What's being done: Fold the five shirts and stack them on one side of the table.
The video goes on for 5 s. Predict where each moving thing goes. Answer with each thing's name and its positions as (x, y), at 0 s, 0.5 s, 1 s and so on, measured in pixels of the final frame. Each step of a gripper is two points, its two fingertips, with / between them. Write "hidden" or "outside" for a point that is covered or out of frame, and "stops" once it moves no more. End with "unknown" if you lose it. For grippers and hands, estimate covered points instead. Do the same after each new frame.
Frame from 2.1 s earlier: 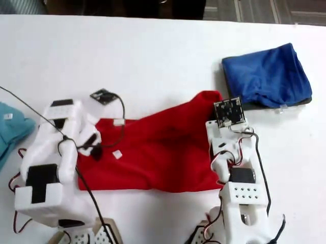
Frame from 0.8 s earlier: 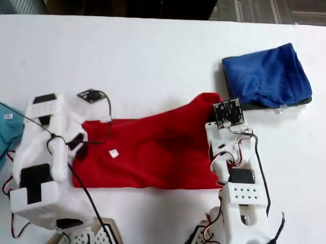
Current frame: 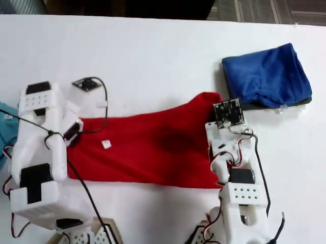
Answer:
red shirt: (153, 146) (154, 146) (153, 139) (153, 130) (154, 124) (155, 121) (152, 119) (152, 117) (152, 120) (161, 125) (164, 127)
left gripper: (72, 147)/(69, 145) (74, 144)/(71, 142) (69, 127)/(66, 125) (62, 105)/(58, 103) (51, 101)/(47, 99) (36, 107)/(32, 106) (35, 97)/(31, 96) (49, 84)/(45, 83) (52, 88)/(48, 88) (57, 113)/(53, 112) (57, 123)/(53, 122)
right gripper: (214, 107)/(218, 107) (214, 107)/(218, 107) (219, 95)/(223, 95) (226, 80)/(230, 80) (235, 71)/(239, 71) (244, 66)/(249, 66) (243, 65)/(247, 64) (238, 67)/(242, 66) stops

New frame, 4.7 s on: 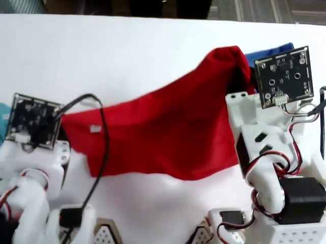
red shirt: (164, 127) (164, 127) (132, 132) (137, 140) (142, 150) (143, 144) (142, 132) (142, 122) (144, 123) (146, 124) (148, 123)
left gripper: (59, 123)/(55, 121) (55, 123)/(51, 122) (11, 126)/(7, 127) (11, 125)/(7, 126) (34, 123)/(30, 122) (56, 112)/(52, 111) (67, 97)/(63, 96) (76, 87)/(72, 85) (80, 92)/(76, 90) (84, 98)/(80, 96) (87, 102)/(84, 100)
right gripper: (236, 68)/(240, 67) (235, 68)/(240, 67) (218, 73)/(222, 71) (237, 102)/(242, 99) (227, 100)/(232, 97) (209, 79)/(213, 78) (202, 65)/(205, 64) (196, 55)/(200, 53) (199, 58)/(202, 56) (202, 61)/(205, 59) (202, 61)/(206, 60)

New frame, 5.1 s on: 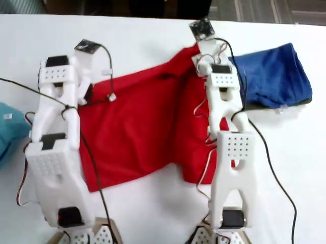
red shirt: (149, 123) (149, 125) (150, 128) (157, 138) (161, 148) (161, 150) (162, 151) (162, 151) (160, 151) (150, 143) (143, 138)
left gripper: (88, 103)/(84, 101) (88, 106)/(84, 104) (85, 113)/(82, 111) (88, 141)/(85, 139) (94, 164)/(90, 161) (93, 160)/(87, 156) (90, 151)/(81, 145) (87, 141)/(74, 133) (104, 138)/(96, 131) (90, 129)/(85, 125) (81, 121)/(74, 117)
right gripper: (202, 61)/(205, 59) (198, 68)/(201, 66) (202, 71)/(206, 69) (220, 91)/(223, 89) (226, 125)/(230, 123) (226, 132)/(232, 128) (224, 130)/(234, 124) (222, 129)/(235, 121) (208, 132)/(218, 126) (210, 122)/(215, 118) (214, 115)/(221, 110)

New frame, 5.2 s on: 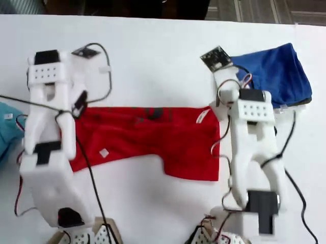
left gripper: (80, 120)/(71, 115) (88, 150)/(79, 142) (80, 163)/(73, 156) (74, 158)/(70, 154) (74, 158)/(70, 154) (74, 158)/(70, 154) (74, 158)/(70, 154) (70, 154)/(64, 147) (79, 137)/(70, 130) (85, 126)/(78, 121) (86, 121)/(82, 119)
right gripper: (216, 115)/(226, 108) (201, 149)/(212, 141) (198, 165)/(207, 156) (193, 162)/(200, 155) (181, 170)/(185, 166) (186, 166)/(189, 162) (190, 162)/(194, 159) (188, 177)/(193, 173) (199, 142)/(208, 135) (201, 119)/(208, 114) (200, 101)/(203, 98)

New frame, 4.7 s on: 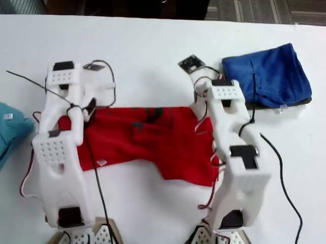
red shirt: (142, 140) (143, 130) (142, 130) (142, 129) (142, 128) (142, 127) stops
right gripper: (199, 113)/(204, 110) (200, 97)/(204, 94) (199, 102)/(207, 96) (193, 105)/(199, 100) (192, 100)/(198, 96) (191, 96)/(198, 91) (190, 92)/(198, 88) (193, 88)/(199, 84) (193, 86)/(200, 82) (188, 91)/(197, 86) (186, 94)/(193, 89)

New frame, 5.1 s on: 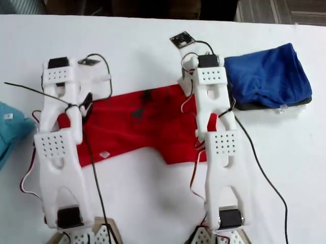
right gripper: (187, 93)/(193, 89) (198, 88)/(203, 86) (189, 89)/(198, 85) (183, 91)/(194, 87) (183, 95)/(193, 91) (187, 95)/(193, 92) (191, 89)/(194, 87) (192, 85)/(197, 82) (189, 91)/(195, 88) (189, 90)/(193, 87) (193, 83)/(196, 81)

